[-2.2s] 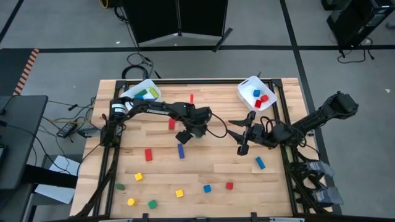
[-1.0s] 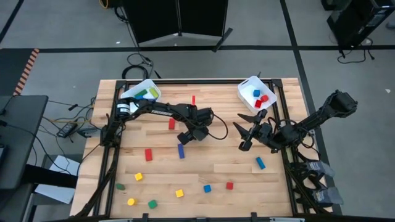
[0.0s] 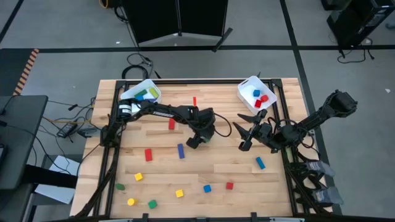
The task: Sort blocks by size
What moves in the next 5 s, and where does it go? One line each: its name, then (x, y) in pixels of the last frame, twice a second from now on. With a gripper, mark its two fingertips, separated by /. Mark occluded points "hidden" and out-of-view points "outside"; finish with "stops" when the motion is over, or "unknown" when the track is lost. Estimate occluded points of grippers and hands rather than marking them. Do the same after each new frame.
small green cube: hidden (210, 140) (217, 142) (219, 142) hidden hidden hidden hidden hidden hidden hidden
robot's left gripper: (210, 136)/(206, 142) (211, 138)/(208, 143) (215, 137)/(212, 142) (221, 140)/(215, 149) (225, 140)/(220, 149) (224, 143)/(220, 150) (222, 145)/(219, 149) (227, 137)/(224, 146) (221, 134)/(222, 144) (218, 134)/(222, 144) (215, 134)/(221, 145)

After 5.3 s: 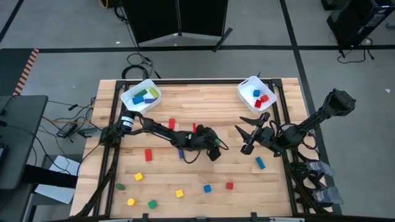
small green cube: (217, 142) (216, 142) (216, 142) (218, 138) (220, 135) (225, 127) (236, 112) (247, 97) (247, 95) (251, 98) (252, 99)
robot's left gripper: (214, 135)/(221, 145) (214, 135)/(221, 145) (214, 134)/(220, 143) (215, 135)/(219, 141) (217, 135)/(220, 140) (230, 120)/(233, 125) (241, 98)/(243, 103) (249, 94)/(251, 98) (246, 88)/(249, 93) (245, 85)/(250, 92) (249, 94)/(249, 94)
robot's right gripper: (235, 126)/(240, 117) (235, 125)/(240, 117) (236, 125)/(240, 117) (236, 125)/(240, 117) (236, 125)/(240, 117) (237, 123)/(242, 115) (238, 124)/(243, 116) (238, 125)/(243, 117) (238, 125)/(243, 117) (238, 127)/(243, 119) (239, 133)/(243, 124)

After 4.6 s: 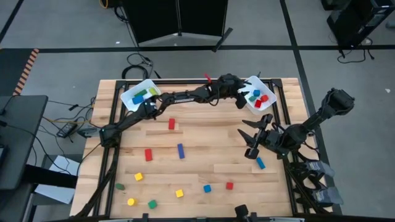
robot's left gripper: (246, 85)/(249, 91) (246, 94)/(246, 94) (211, 108)/(211, 108) (184, 123)/(184, 123) (180, 131)/(180, 131) stops
robot's right gripper: (238, 130)/(242, 121) (240, 134)/(244, 124) (238, 130)/(242, 121) (212, 147)/(215, 137) (219, 179)/(220, 168) (230, 191)/(234, 179) (228, 190)/(231, 178) (224, 186)/(228, 174) (224, 185)/(228, 173) (225, 186)/(229, 174) (230, 192)/(231, 180)

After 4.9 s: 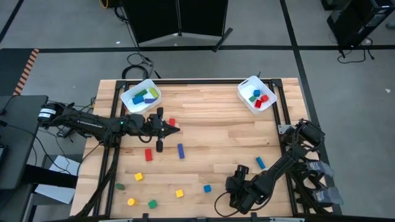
robot's left gripper: (180, 130)/(180, 130) (180, 130)/(180, 130) (180, 130)/(180, 130) (180, 130)/(180, 130) (180, 130)/(180, 131) (179, 131)/(179, 131) (177, 127)/(177, 128) (161, 134)/(164, 142) (144, 142)/(152, 146) (142, 153)/(151, 155) (145, 155)/(154, 157)
robot's right gripper: (229, 191)/(231, 179) (235, 194)/(234, 182) (232, 190)/(232, 184) (232, 189)/(232, 183) (224, 168)/(224, 162) (236, 114)/(238, 108) (249, 96)/(256, 90) (223, 98)/(231, 88) (209, 113)/(215, 102) (207, 117)/(213, 106) (206, 118)/(212, 107)

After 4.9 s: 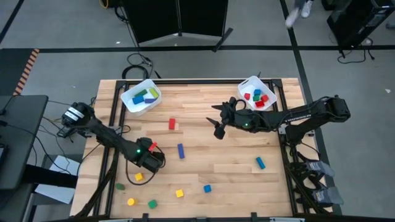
long red block: hidden hidden (158, 139) hidden hidden hidden hidden (147, 104) hidden hidden hidden
robot's left gripper: (145, 155)/(154, 157) (149, 154)/(154, 156) (153, 127)/(158, 130) (138, 100)/(143, 101) (141, 97)/(151, 100) (150, 97)/(158, 103) (159, 108)/(163, 114) (166, 110)/(168, 118) (170, 109)/(172, 117) stops
robot's right gripper: (207, 118)/(212, 107) (206, 118)/(211, 107) (206, 119)/(211, 108) (205, 124)/(210, 114) (206, 137)/(209, 126) (217, 145)/(220, 134) (232, 153)/(236, 144) (225, 152)/(228, 144) (200, 143)/(203, 135) (208, 175)/(205, 164) (209, 195)/(205, 181)

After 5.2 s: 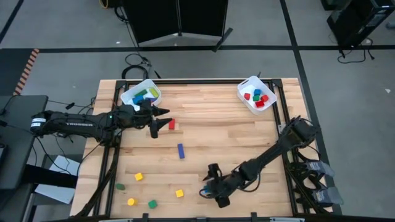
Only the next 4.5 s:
small blue cube: (207, 188) hidden hidden hidden hidden hidden hidden (251, 102) stops
robot's left gripper: (170, 111)/(172, 119) (170, 112)/(172, 120) (171, 120)/(172, 128) (170, 128)/(171, 137) (169, 128)/(172, 136) (159, 144)/(161, 153) (144, 162)/(147, 174) (135, 172)/(142, 185) (136, 169)/(142, 182) (156, 163)/(165, 173)
robot's right gripper: (207, 195)/(203, 181) (206, 193)/(204, 185) (209, 162)/(208, 157) (237, 107)/(241, 103) (254, 93)/(260, 90) (232, 97)/(242, 90) (217, 111)/(224, 103) (212, 119)/(218, 110) stops

